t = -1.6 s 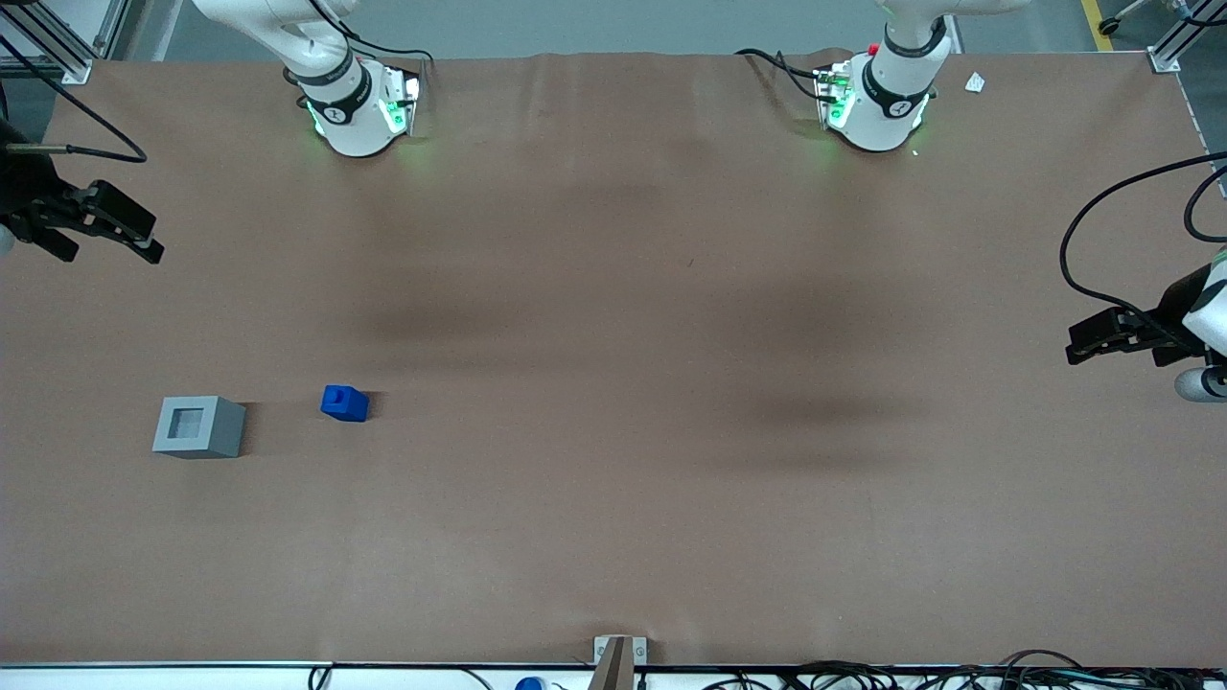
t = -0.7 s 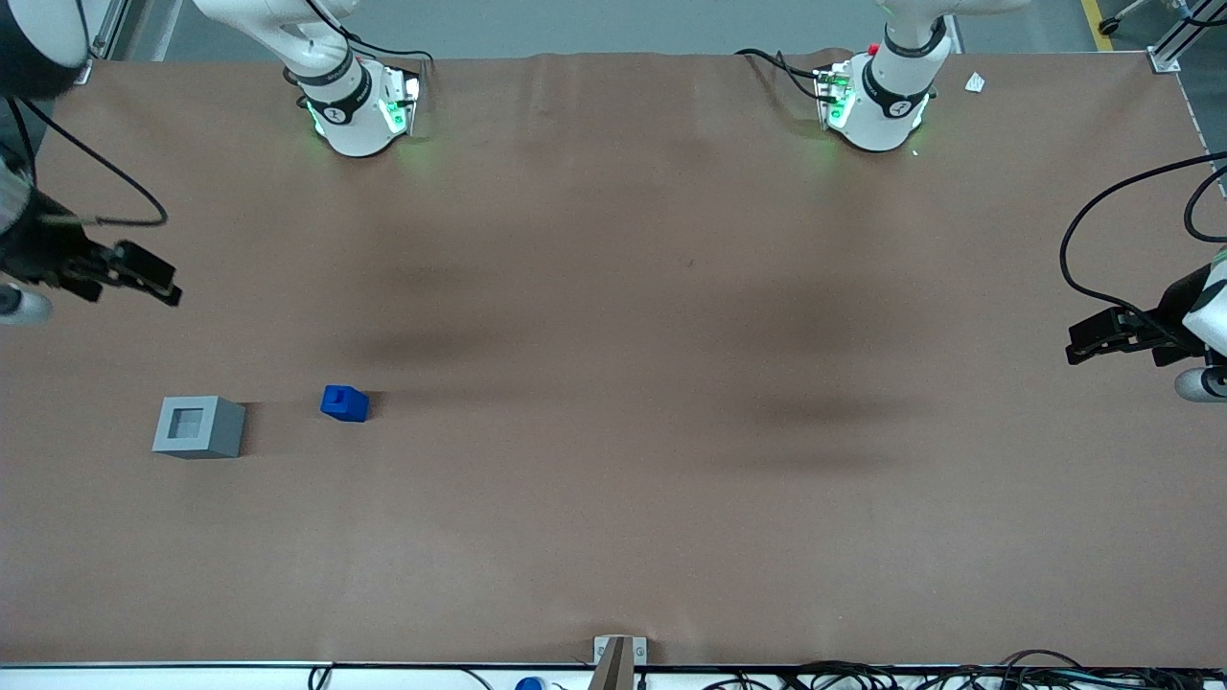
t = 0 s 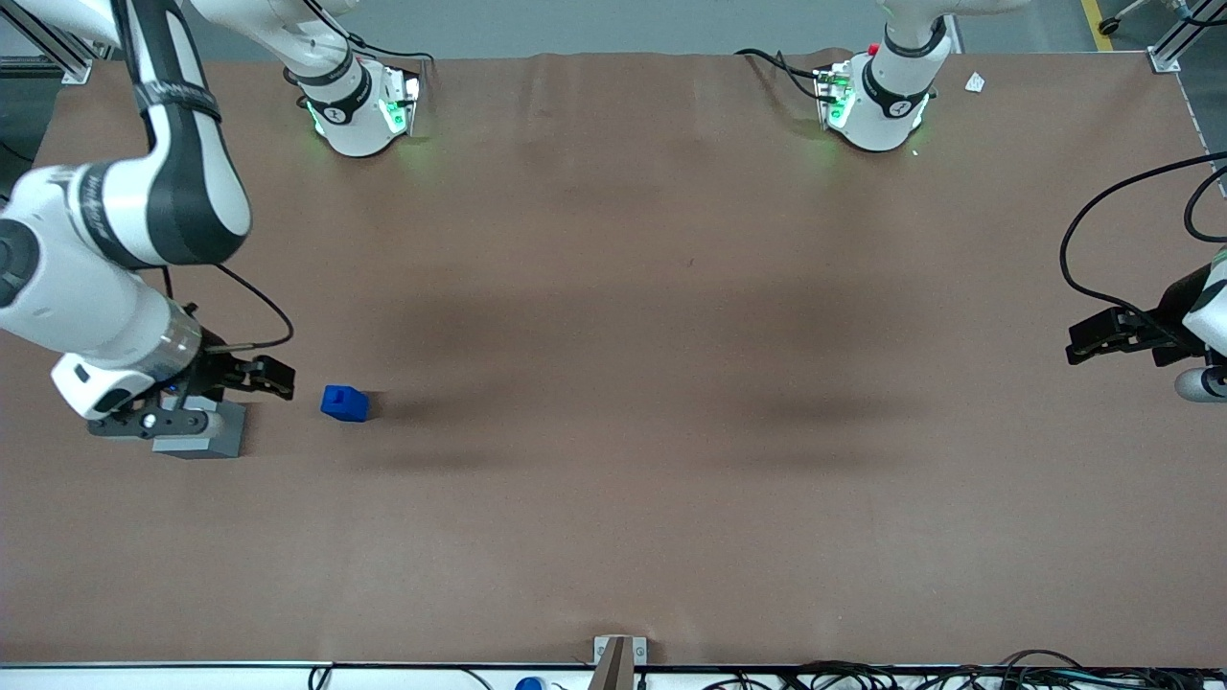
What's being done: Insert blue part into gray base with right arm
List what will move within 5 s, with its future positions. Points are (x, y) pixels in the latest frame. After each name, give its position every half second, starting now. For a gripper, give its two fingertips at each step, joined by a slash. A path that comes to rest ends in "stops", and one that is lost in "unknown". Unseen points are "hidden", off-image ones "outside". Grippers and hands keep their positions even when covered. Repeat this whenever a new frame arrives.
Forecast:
blue part: (345, 402) (345, 402) (345, 402) (345, 402) (345, 402) (340, 402) (315, 403) (236, 409) (165, 410) stops
gripper: (224, 395)/(288, 393) (266, 411)/(324, 409) (292, 421)/(345, 420) (304, 420)/(352, 419) (317, 406)/(360, 408) (326, 403)/(354, 404) (299, 399)/(327, 402) (220, 405)/(250, 408) (140, 409)/(172, 410) stops

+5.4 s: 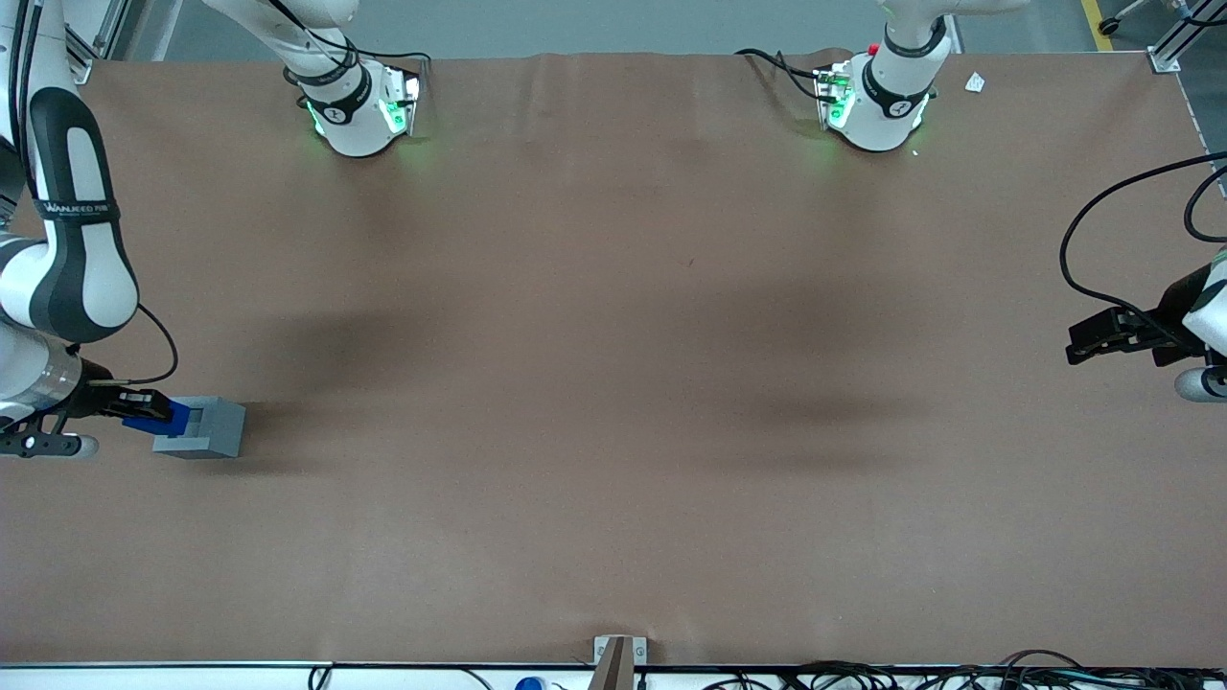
gripper: (139, 416)/(170, 417) (147, 419)/(177, 420) (148, 417)/(177, 418) (149, 417)/(178, 418) (152, 416)/(181, 417) (152, 416)/(181, 417) (154, 419)/(183, 420) (159, 420)/(188, 421) (140, 420)/(194, 421) (77, 383)/(139, 382) (56, 310)/(126, 313)

